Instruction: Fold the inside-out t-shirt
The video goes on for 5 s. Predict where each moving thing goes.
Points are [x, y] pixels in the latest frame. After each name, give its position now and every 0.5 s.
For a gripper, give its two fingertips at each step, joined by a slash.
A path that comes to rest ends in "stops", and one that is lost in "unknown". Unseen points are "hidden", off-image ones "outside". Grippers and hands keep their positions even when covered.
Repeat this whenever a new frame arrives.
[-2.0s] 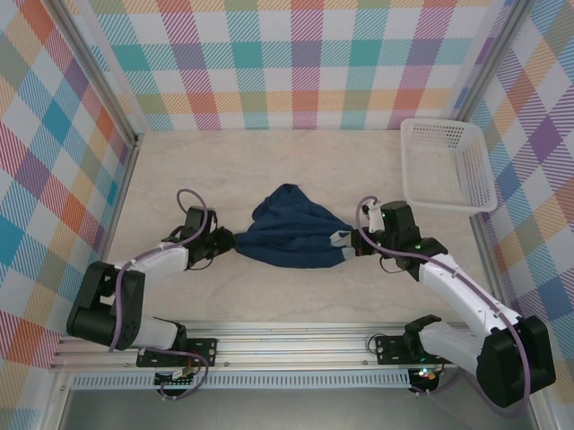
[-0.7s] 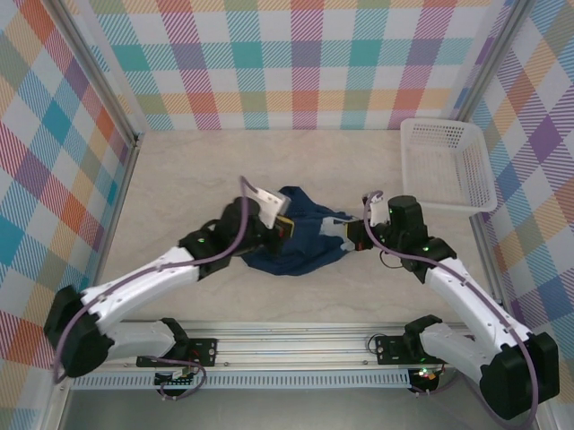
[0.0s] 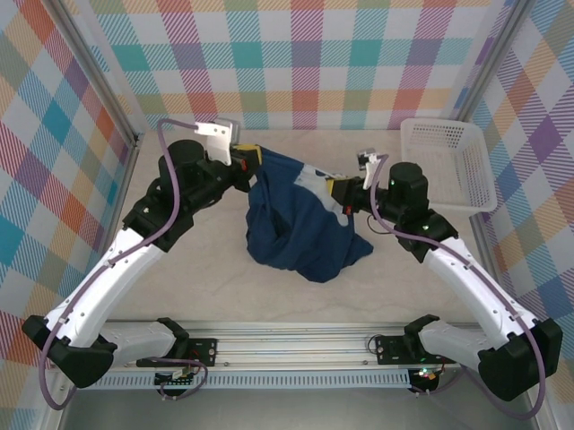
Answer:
navy blue t-shirt: [300, 219] [322, 231] [324, 233] [326, 235] [328, 237] [312, 212] [305, 218] [304, 234] [302, 238] [300, 242] [299, 243]
robot's left gripper: [256, 148]/[256, 148] [272, 197]/[272, 197] [286, 275]/[286, 275] [279, 275]/[279, 275] [281, 235]/[281, 235] [244, 170]/[244, 170] [261, 170]/[261, 170] [311, 276]/[311, 276] [265, 243]/[281, 249] [229, 261]/[247, 259] [228, 261]/[246, 258]
robot's right gripper: [330, 182]/[330, 182] [330, 197]/[330, 197] [335, 265]/[344, 265] [317, 236]/[331, 234] [334, 206]/[334, 206] [358, 157]/[358, 157] [344, 157]/[351, 157] [342, 193]/[352, 193] [310, 226]/[320, 224] [275, 257]/[283, 253] [283, 239]/[283, 238]

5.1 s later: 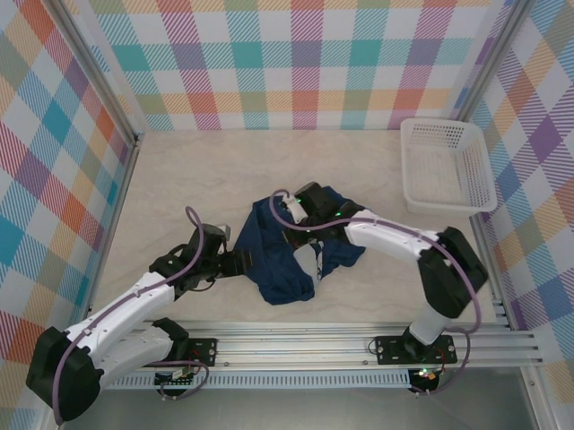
navy blue t-shirt: [299, 243] [302, 241] [305, 240] [309, 238] [309, 238] [315, 231] [335, 218] [365, 190] [314, 235] stops
robot's left gripper: [228, 262]/[246, 259] [231, 256]/[249, 253] [228, 255]/[246, 253] [255, 248]/[272, 255] [275, 235]/[291, 244] [282, 229]/[291, 233] [341, 201]/[341, 201] [318, 182]/[318, 182] [257, 247]/[257, 247] [245, 260]/[245, 260] [231, 281]/[241, 279]
robot's right gripper: [288, 234]/[288, 233] [284, 239]/[294, 233] [285, 242]/[285, 242] [296, 186]/[297, 186] [298, 190]/[298, 190] [312, 176]/[312, 176] [365, 129]/[365, 129] [340, 67]/[340, 67] [250, 202]/[262, 198] [287, 253]/[302, 249] [315, 241]/[315, 241]

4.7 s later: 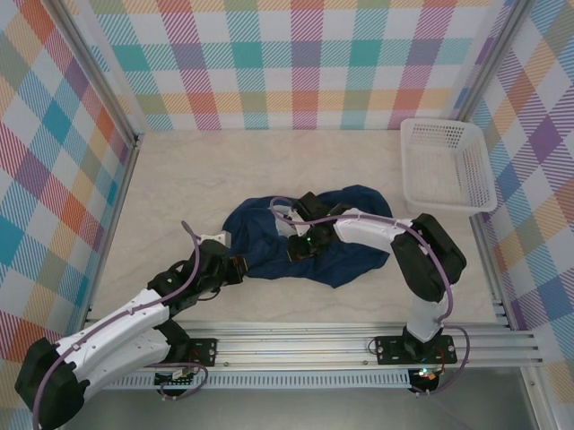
navy blue t-shirt: [310, 236] [312, 238] [313, 239] [314, 240] [314, 241] [314, 241] [315, 241] [315, 241] [322, 243] [327, 244] [327, 243]
robot's left gripper: [242, 263]/[242, 263] [237, 263]/[255, 263] [282, 255]/[286, 257] [294, 239]/[294, 239] [291, 239]/[291, 239] [280, 238]/[280, 238] [242, 243]/[256, 243] [273, 256]/[284, 260] [289, 248]/[289, 248] [289, 258]/[289, 258] [288, 259]/[289, 259]
robot's right gripper: [293, 256]/[295, 255] [312, 246]/[312, 246] [311, 246]/[311, 246] [319, 230]/[325, 228] [310, 253]/[319, 249] [304, 249]/[304, 249] [297, 251]/[297, 251] [297, 249]/[297, 249] [315, 242]/[316, 242] [321, 248]/[328, 242] [300, 263]/[304, 259]

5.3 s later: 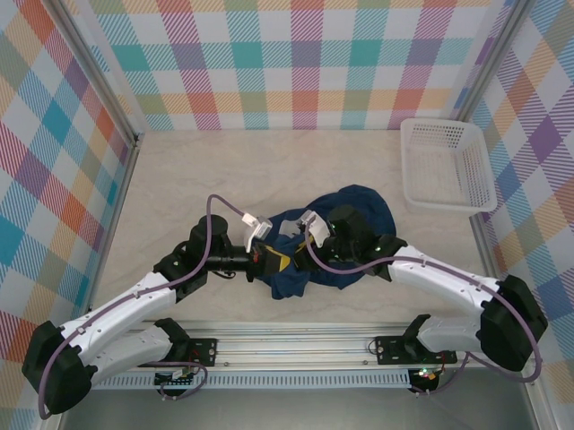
robot's left gripper: [288, 259]/[288, 260] [276, 245]/[276, 245] [258, 239]/[267, 242] [265, 239]/[276, 247] [286, 249]/[291, 253] [289, 250]/[289, 250] [285, 217]/[285, 217] [287, 221]/[287, 221] [265, 212]/[265, 212] stops
robot's right gripper: [293, 256]/[299, 248] [304, 251]/[304, 251] [298, 245]/[298, 245] [295, 236]/[295, 236] [296, 233]/[296, 233] [297, 232]/[297, 232] [313, 226]/[320, 221] [300, 246]/[307, 240] [309, 231]/[309, 231] [315, 220]/[322, 217] [287, 254]/[294, 246]

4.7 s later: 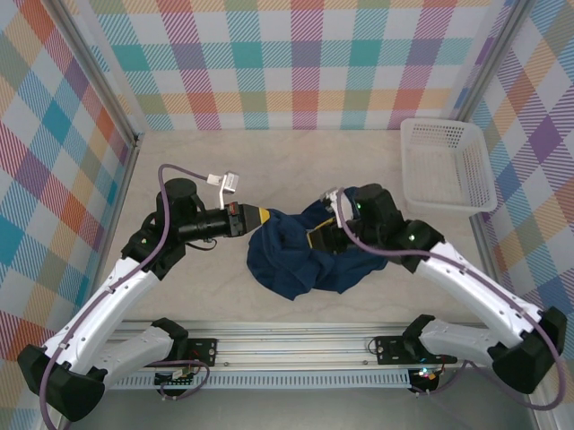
robot's left gripper: [267, 214]/[267, 214] [267, 214]/[267, 214] [268, 215]/[268, 215] [266, 215]/[267, 215] [254, 214]/[254, 214] [256, 216]/[256, 216] [262, 213]/[262, 213] [260, 212]/[260, 212] [255, 215]/[259, 215] [277, 228]/[282, 233] [291, 227]/[295, 231]
robot's right gripper: [308, 236]/[316, 231] [289, 245]/[298, 238] [282, 236]/[295, 228] [282, 217]/[282, 217] [298, 228]/[298, 228] [294, 228]/[294, 228] [308, 214]/[308, 214] [302, 221]/[303, 220] [300, 225]/[300, 225] stops

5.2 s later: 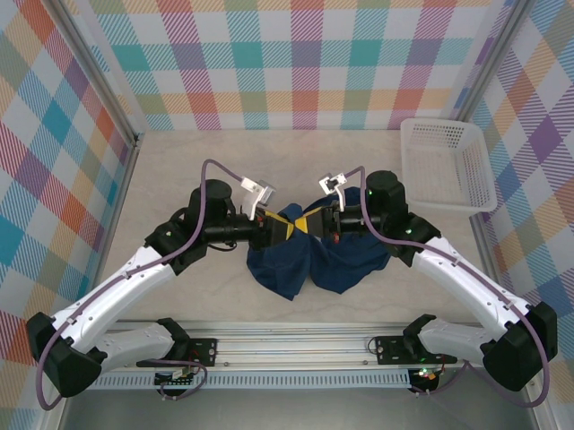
robot's left gripper: [288, 223]/[293, 228] [293, 228]/[296, 231] [293, 227]/[293, 228] [283, 217]/[283, 217] [286, 213]/[286, 213] [286, 214]/[286, 214] [275, 220]/[287, 225] [271, 233]/[287, 238] [286, 230]/[299, 236] [290, 218]/[290, 218] [267, 217]/[268, 217]
robot's right gripper: [297, 222]/[297, 222] [297, 222]/[297, 222] [299, 221]/[299, 221] [301, 224]/[305, 221] [283, 230]/[290, 223] [300, 218]/[300, 218] [319, 217]/[319, 217] [321, 216]/[321, 216] [321, 217]/[321, 217] [328, 214]/[328, 214] [337, 209]/[337, 209]

